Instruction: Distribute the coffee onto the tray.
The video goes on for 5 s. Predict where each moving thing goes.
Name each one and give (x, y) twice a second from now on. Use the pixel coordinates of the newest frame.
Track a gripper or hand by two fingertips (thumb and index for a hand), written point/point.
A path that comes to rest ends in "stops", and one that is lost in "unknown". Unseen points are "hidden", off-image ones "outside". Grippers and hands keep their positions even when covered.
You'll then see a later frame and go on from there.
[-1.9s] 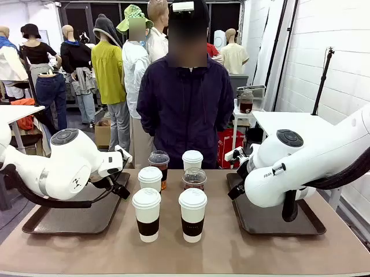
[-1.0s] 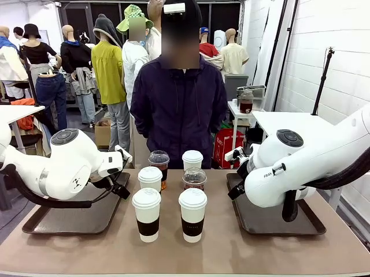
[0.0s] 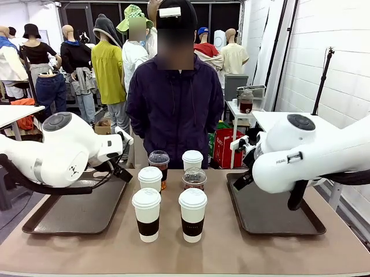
white paper coffee cup: (151, 189) (151, 189) (151, 189) (151, 189) (151, 189) (151, 189) (151, 189) (151, 189) (150, 185) (128, 167) (82, 159)
hand on the left: outside outside outside outside outside outside (131, 144)/(125, 150) (157, 162)/(142, 172) (162, 167)/(147, 178) (139, 150)/(122, 156) (90, 141)/(68, 145)
robot's left gripper: (133, 182)/(117, 171) (131, 170)/(114, 159) (126, 165)/(109, 154) (122, 152)/(107, 144) (116, 146)/(103, 139) stops
robot's right gripper: (253, 178)/(237, 188) (258, 158)/(243, 170) (257, 156)/(243, 168) (255, 144)/(244, 157) (255, 139)/(245, 152) (253, 140)/(244, 153) (253, 139)/(244, 152) (254, 138)/(244, 151) (249, 139)/(245, 152) (243, 157)/(243, 171) (243, 164)/(242, 177)

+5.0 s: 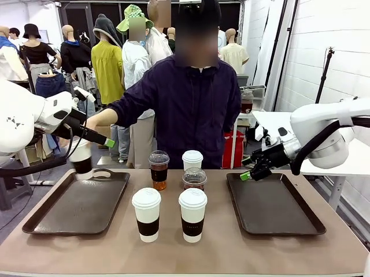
white paper coffee cup: (82, 159) (63, 180) (61, 184) stops
white paper coffee cup: (147, 215) (147, 215) (147, 215) (147, 215) (147, 215) (147, 215) (147, 215) (147, 215) (147, 215) (148, 215) (134, 212)
hand on the left: (90, 141)/(68, 145) (71, 168)/(49, 164) (89, 169)/(71, 165) (136, 160)/(128, 162) (156, 157)/(153, 163) (157, 158)/(155, 164) (149, 157)/(146, 162) (134, 155)/(129, 159) (135, 151)/(125, 155) (152, 180)/(135, 188) (149, 196)/(127, 204)
robot's right gripper: (243, 164)/(242, 177) (241, 165)/(240, 177) (235, 169)/(235, 179) (229, 164)/(229, 176) (223, 172)/(224, 184) (219, 178)/(220, 189) (219, 178)/(220, 189) (215, 180)/(216, 191) (209, 183)/(210, 193) (204, 185)/(205, 196) (201, 186)/(203, 197)

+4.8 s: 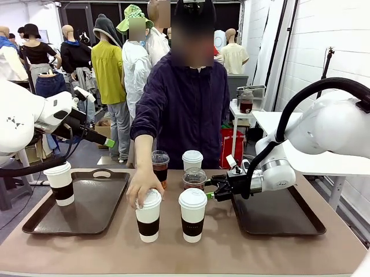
white paper coffee cup: (148, 215) (114, 208) (80, 202) (52, 198) (48, 200) stops
clear iced coffee cup: (194, 190) (194, 190) (194, 190) (194, 190) (195, 189) (198, 186) (216, 174) (238, 180) (251, 186) (256, 192) (258, 197)
hand on the left: (163, 198)/(141, 208) (128, 193)/(105, 198) (92, 188)/(68, 189) (63, 185)/(38, 182) (79, 176)/(58, 173) (129, 144)/(117, 146) (157, 152)/(150, 154) (157, 158)/(151, 162) (153, 161)/(148, 165) (137, 149)/(132, 154) (168, 166)/(156, 175)
robot's right gripper: (202, 185)/(204, 196) (200, 187)/(202, 198) (195, 188)/(198, 199) (192, 189)/(195, 199) (191, 190)/(192, 197) (195, 186)/(196, 192) (210, 173)/(212, 179) (230, 178)/(232, 185) (250, 186)/(252, 193) (253, 191)/(256, 199) (255, 198)/(258, 207)

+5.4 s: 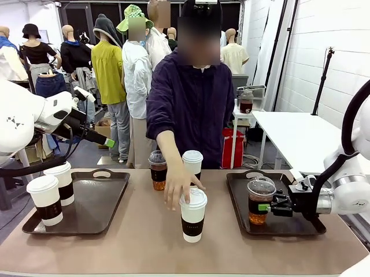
white paper coffee cup: (193, 215) (192, 199) (167, 167) (127, 139) (91, 155) (76, 166) stops
hand on the left: (205, 189)/(187, 203) (202, 175)/(192, 193) (176, 142)/(164, 155) (138, 121)/(120, 125) (101, 142)/(81, 141) (90, 157)/(73, 153) (119, 157)/(108, 158) (148, 158)/(144, 163) (159, 158)/(158, 165) (158, 159)/(156, 166) (156, 160)/(155, 166)
robot's right gripper: (256, 199)/(259, 207) (258, 198)/(262, 209) (262, 197)/(266, 209) (271, 201)/(274, 212) (275, 202)/(278, 213) (274, 202)/(277, 213) (274, 202)/(277, 213) (276, 193)/(278, 204) (274, 177)/(277, 187) (256, 172)/(261, 182) (254, 171)/(259, 181)

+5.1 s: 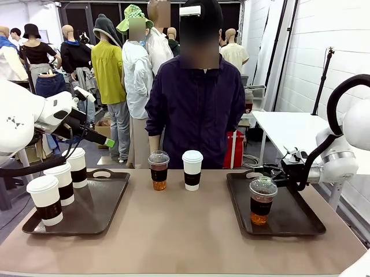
white paper coffee cup: (193, 170) (193, 170) (193, 170) (193, 170) (192, 167) (187, 150) (161, 138) (130, 142) (112, 157) (98, 170) (98, 170)
hand on the left: (156, 160)/(154, 166) (152, 161)/(150, 168) (149, 163)/(146, 169) (148, 161)/(146, 168) (153, 156)/(150, 162) (168, 142)/(160, 146) (169, 123)/(158, 131) (139, 126)/(123, 134) (122, 143)/(103, 147) (115, 157)/(94, 158) (143, 156)/(132, 159)
hand on the right: outside outside (220, 144)/(225, 151) (197, 140)/(201, 150) (197, 149)/(194, 158) (191, 134)/(188, 142) (171, 126)/(165, 132) (176, 131)/(173, 140) (200, 150)/(200, 157) (220, 164)/(223, 169) (226, 158)/(230, 164)
robot's right gripper: (254, 171)/(259, 181) (242, 169)/(247, 179) (227, 170)/(232, 179) (225, 169)/(229, 178) (226, 169)/(230, 178) (226, 169)/(230, 178) (226, 169)/(230, 178) (226, 169)/(230, 178) (225, 169)/(229, 178) (224, 168)/(228, 177) (214, 164)/(217, 173)

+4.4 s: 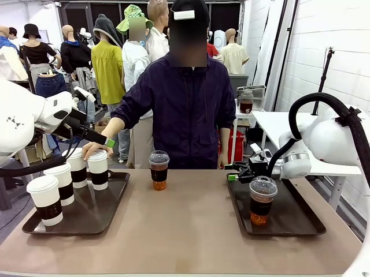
hand on the left: (109, 158)/(87, 158) (137, 156)/(124, 159) (154, 157)/(149, 162) (155, 159)/(154, 165) (155, 157)/(153, 164) (153, 153)/(152, 160) outside outside outside outside outside
hand on the right: (219, 166)/(222, 170) (225, 159)/(228, 165) (229, 156)/(232, 162) (229, 157)/(232, 163) (226, 156)/(229, 162) (217, 154)/(219, 160) outside outside outside outside outside
robot's right gripper: (225, 169)/(229, 178) (217, 164)/(220, 173) (204, 164)/(207, 173) (200, 165)/(203, 174) (201, 165)/(203, 174) (197, 164)/(199, 173) (186, 165)/(187, 174) (179, 166)/(180, 174) (179, 166)/(180, 174) (176, 168)/(177, 176) (171, 168)/(171, 175)

